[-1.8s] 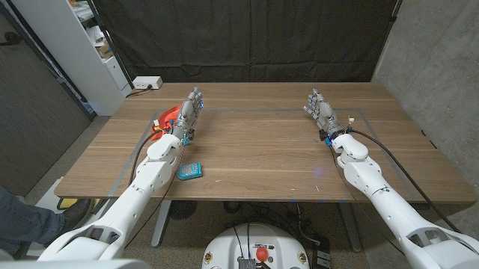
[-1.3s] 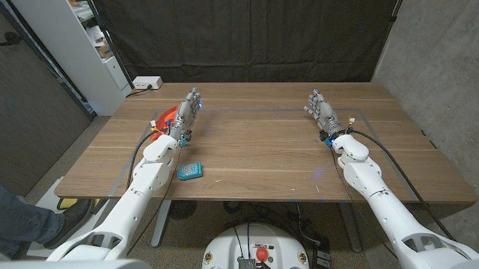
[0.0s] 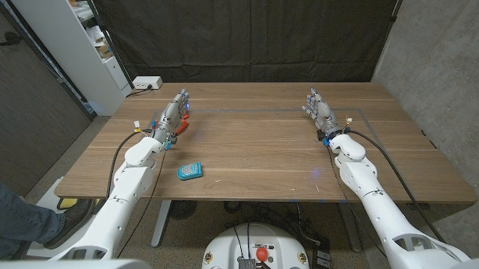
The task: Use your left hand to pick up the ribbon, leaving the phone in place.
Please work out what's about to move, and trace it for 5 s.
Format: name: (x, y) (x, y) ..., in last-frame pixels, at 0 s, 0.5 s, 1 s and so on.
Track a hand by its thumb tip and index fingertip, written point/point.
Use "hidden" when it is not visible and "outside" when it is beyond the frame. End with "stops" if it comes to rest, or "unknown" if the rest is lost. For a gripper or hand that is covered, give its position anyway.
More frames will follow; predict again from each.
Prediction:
left robot hand: (183, 90)/(187, 94) (177, 90)/(181, 93) (171, 90)/(174, 93) (167, 90)/(167, 93) (164, 90)/(159, 91) (162, 90)/(153, 88) (162, 91)/(150, 86) (164, 93)/(150, 85) (166, 95)/(150, 85) (167, 98)/(150, 86) (168, 103)/(150, 87)

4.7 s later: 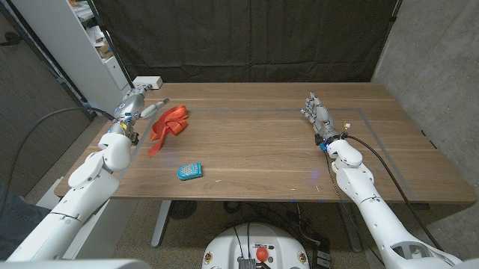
left robot hand: (168, 100)/(150, 87) (168, 105)/(150, 87) (170, 109)/(152, 91) (171, 112)/(153, 95) (172, 115)/(155, 99) (176, 120)/(160, 105) (179, 123)/(164, 109) (181, 126)/(166, 113) (181, 129)/(168, 117) (178, 131)/(168, 120) (174, 130)/(168, 120)

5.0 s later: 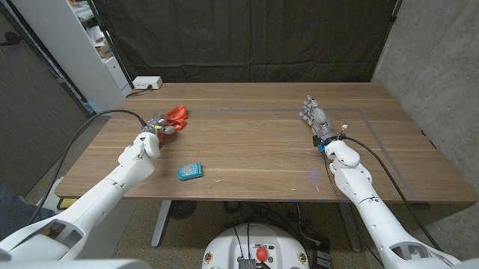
red ribbon bow: (171, 123) (172, 124) (172, 127) (171, 130) (171, 130) (170, 129) (168, 126) (167, 124) (165, 119) (164, 114) (163, 111)
left robot hand: (174, 130)/(168, 120) (172, 129)/(170, 120) (171, 128)/(170, 121) (170, 127)/(170, 121) (169, 125)/(169, 120) (168, 122)/(167, 117) (166, 118)/(167, 113) (165, 114)/(166, 109) (163, 109)/(165, 103) (162, 104)/(165, 98) (162, 101)/(164, 95)

